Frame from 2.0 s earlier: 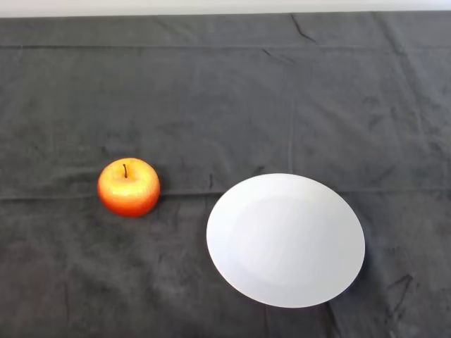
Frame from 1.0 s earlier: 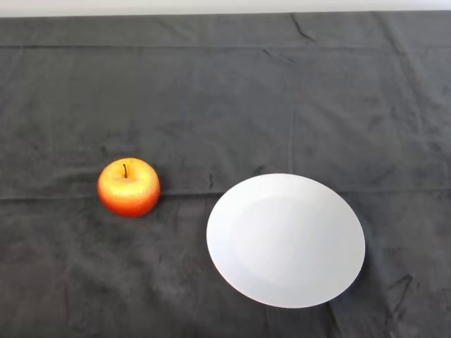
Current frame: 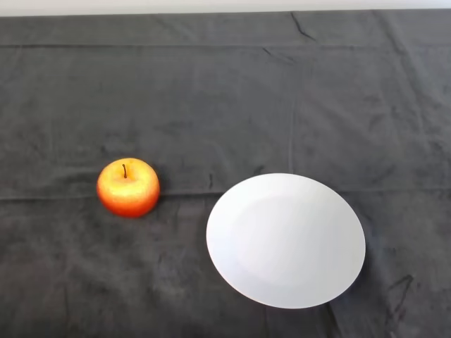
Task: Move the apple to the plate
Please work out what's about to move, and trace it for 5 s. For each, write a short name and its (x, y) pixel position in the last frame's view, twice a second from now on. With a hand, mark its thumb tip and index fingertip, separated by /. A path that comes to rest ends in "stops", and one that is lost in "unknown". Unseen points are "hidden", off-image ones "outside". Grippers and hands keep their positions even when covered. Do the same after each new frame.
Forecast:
red and yellow apple: (128, 187) (128, 187) (128, 187) (128, 187) (128, 187) (128, 187) (134, 189) (164, 201) (166, 202) (178, 173) (221, 201)
black robot hand: outside outside (2, 200)/(0, 134) (70, 205)/(0, 123) (98, 212)/(1, 124) (145, 220)/(55, 89) (168, 261)/(111, 126) (181, 244)/(163, 147) (179, 239)/(178, 163) (194, 210)/(189, 130) (232, 237)/(235, 158)

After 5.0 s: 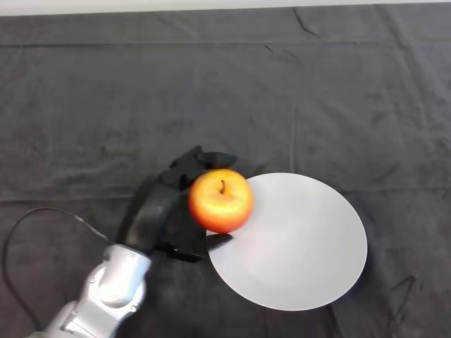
red and yellow apple: (221, 201) (254, 222) (266, 217) (252, 223) (257, 225) stops
black robot hand: (232, 237)/(235, 158) (261, 259)/(273, 181) (274, 270)/(278, 147) (263, 269)/(262, 132) (228, 254)/(216, 112) (180, 246)/(149, 101) (123, 226)/(46, 87) (71, 190)/(0, 77) (18, 173)/(0, 84) outside outside

